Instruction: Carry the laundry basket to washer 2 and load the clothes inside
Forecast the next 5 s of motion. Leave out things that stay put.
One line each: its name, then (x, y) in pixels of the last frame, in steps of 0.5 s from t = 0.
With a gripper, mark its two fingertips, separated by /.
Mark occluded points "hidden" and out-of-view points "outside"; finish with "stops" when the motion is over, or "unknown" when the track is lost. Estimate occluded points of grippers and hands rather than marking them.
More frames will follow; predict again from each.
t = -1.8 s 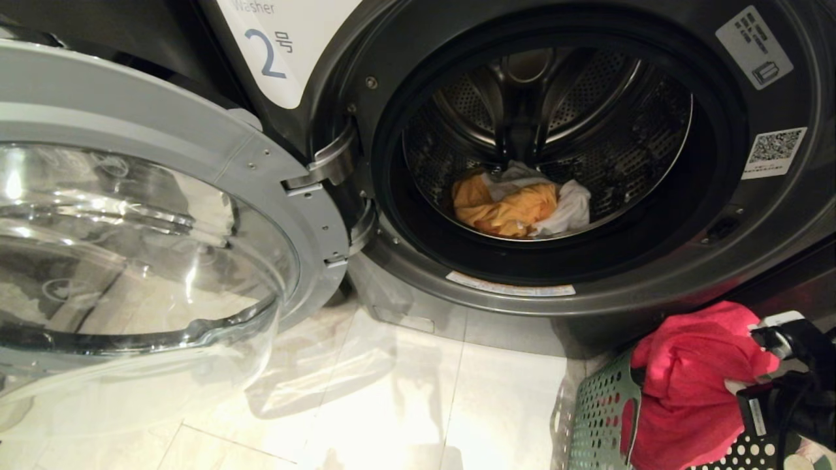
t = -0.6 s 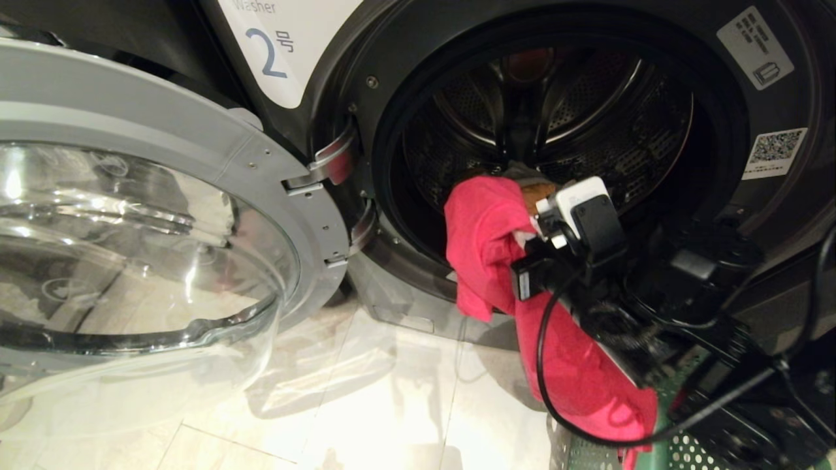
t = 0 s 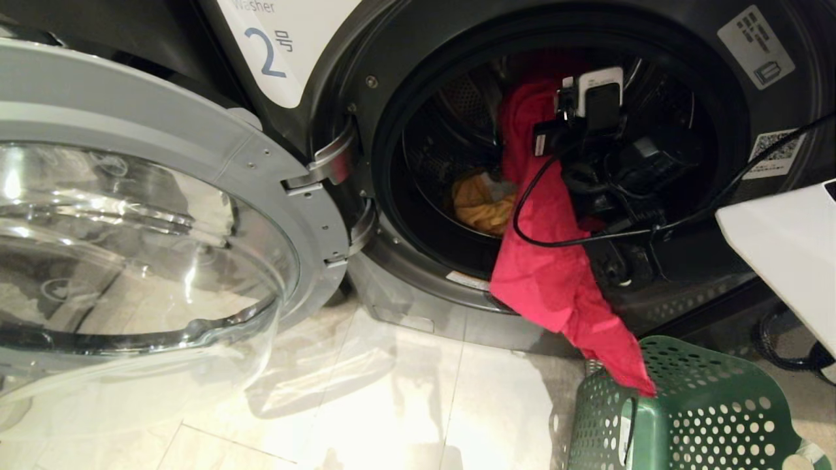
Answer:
red garment: (555, 228) (544, 218) (532, 208) (525, 222) (523, 234) stops
robot's right gripper: (562, 85)/(568, 84) (552, 53)/(557, 52) (537, 78)/(542, 76) (526, 87)/(559, 73) (504, 141)/(552, 115) (507, 243)/(562, 217) (562, 337)/(626, 316) (546, 349)/(610, 336) (529, 330)/(591, 323) (519, 309)/(578, 304) (536, 302)/(568, 300)

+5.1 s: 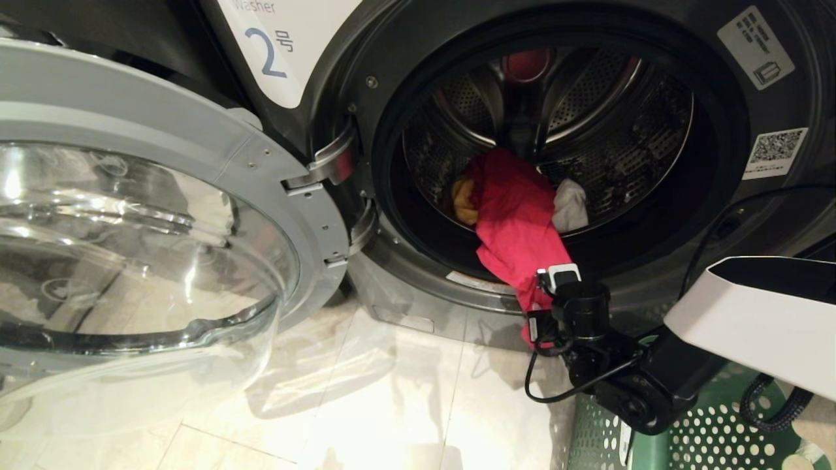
red garment: (521, 240) (517, 230) (513, 220) (513, 202) (521, 174) (525, 162) (522, 174) (518, 187) stops
robot's right gripper: (539, 303)/(567, 301) (538, 294)/(541, 294) (506, 255)/(510, 255) (513, 195)/(516, 195) (543, 120)/(546, 119) (565, 129)/(568, 128) (564, 146)/(567, 145) (538, 166)/(562, 157) (520, 186)/(561, 169) (524, 189)/(577, 167) (530, 216)/(592, 189)

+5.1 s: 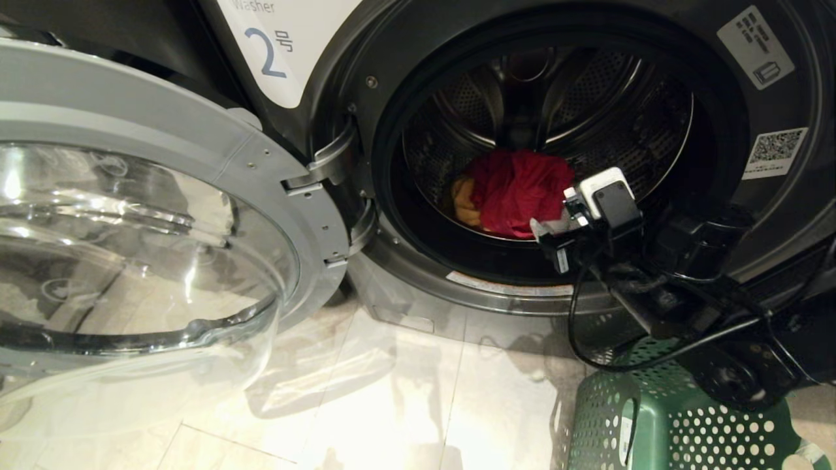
red garment: (520, 193) (520, 193) (520, 193) (520, 193) (520, 193) (520, 193) (520, 193) (521, 193) (460, 191) (376, 194) (371, 195)
round glass washer door: (124, 242) (124, 242) (124, 242) (124, 242) (124, 242) (124, 242) (124, 241) (126, 241) (82, 298) (29, 368) (26, 372)
robot's right gripper: (536, 219)/(594, 195) (623, 280)/(628, 279) (760, 389)/(764, 389) outside outside outside outside stops

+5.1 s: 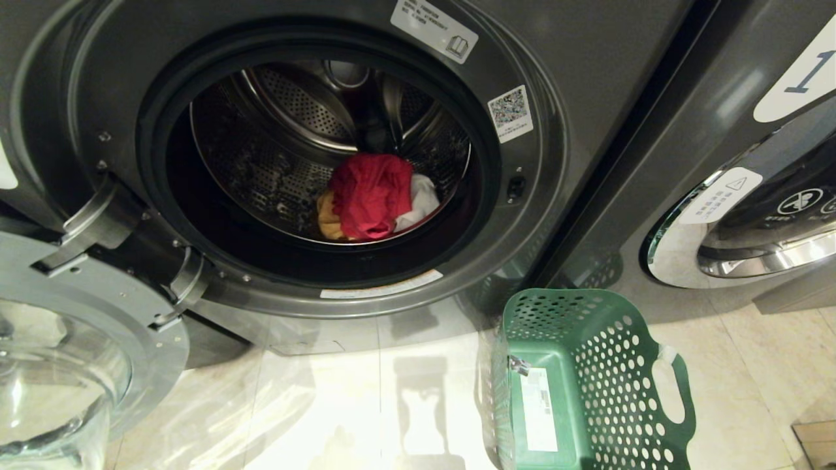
red garment: (371, 195) (374, 208) (377, 222) (381, 243) (384, 261) (386, 268) (388, 259) (393, 240) stops
round glass washer door: (26, 372) (33, 365) (41, 358) (52, 352) (63, 349) (72, 343) (88, 324) (120, 292) stops

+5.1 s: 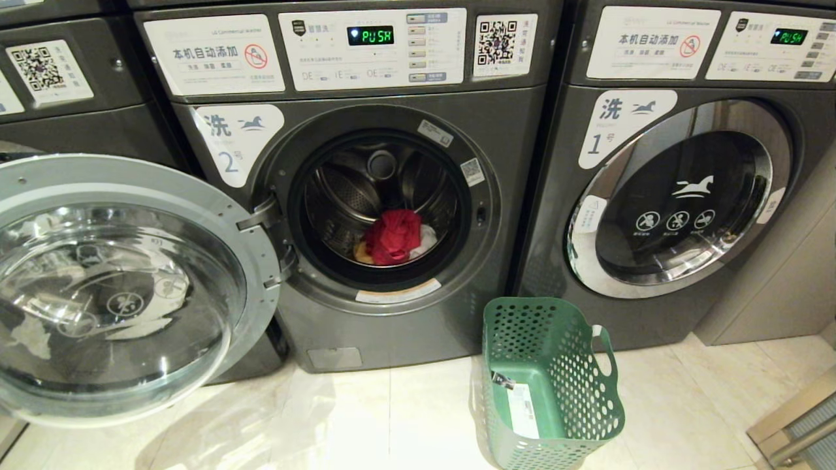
round glass washer door: (120, 289) (120, 289) (122, 295) (180, 306) (275, 318) (370, 254) (379, 217) stops
robot's left gripper: outside outside (1, 188)/(4, 187) (13, 213)/(15, 212) (74, 242)/(77, 240) (145, 200)/(147, 199) (103, 193)/(106, 192) outside outside outside outside
robot's right gripper: outside outside outside outside outside outside outside (548, 247)/(550, 246) (483, 256)/(484, 255) (490, 236)/(491, 235) (500, 208)/(502, 208)

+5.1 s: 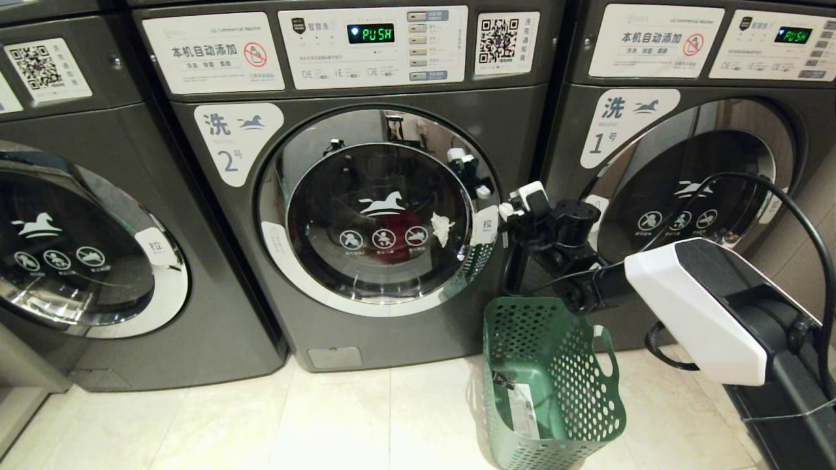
red garment: (393, 238) (393, 238) (393, 238) (393, 238) (393, 238) (393, 238) (393, 238) (393, 231) (391, 217) (391, 207) (391, 204)
round glass washer door: (380, 211) (380, 211) (380, 211) (380, 211) (380, 211) (380, 211) (380, 211) (378, 204) (373, 187) (370, 175) (370, 172)
robot's right gripper: (503, 202)/(505, 202) (499, 205)/(500, 205) (487, 219)/(489, 218) (483, 219)/(484, 218) (484, 215)/(486, 215) (485, 210)/(487, 210) (484, 206)/(486, 206) (484, 205)/(485, 204) (484, 206)/(486, 205) (486, 204)/(488, 204) (489, 192)/(490, 191)

